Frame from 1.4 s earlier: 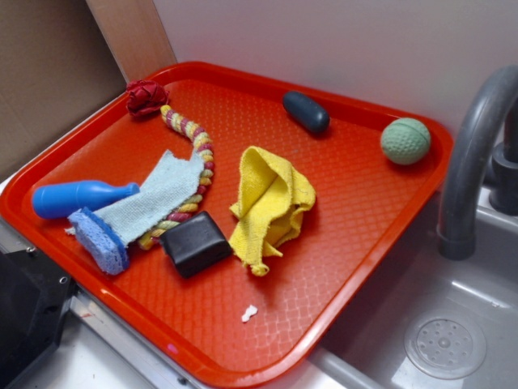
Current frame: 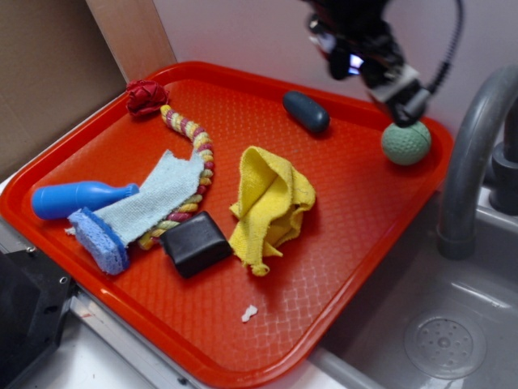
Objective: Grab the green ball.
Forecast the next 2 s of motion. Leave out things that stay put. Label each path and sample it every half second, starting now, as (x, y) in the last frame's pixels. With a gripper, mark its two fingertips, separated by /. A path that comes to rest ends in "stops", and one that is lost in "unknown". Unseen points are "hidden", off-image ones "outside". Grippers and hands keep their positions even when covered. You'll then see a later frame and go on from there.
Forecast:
green dimpled ball: (405, 141) (406, 143) (407, 144) (304, 58) hidden
robot's right gripper: (376, 72)/(419, 110) (411, 123)/(451, 163) (416, 135)/(449, 163) (325, 54)/(352, 66) outside

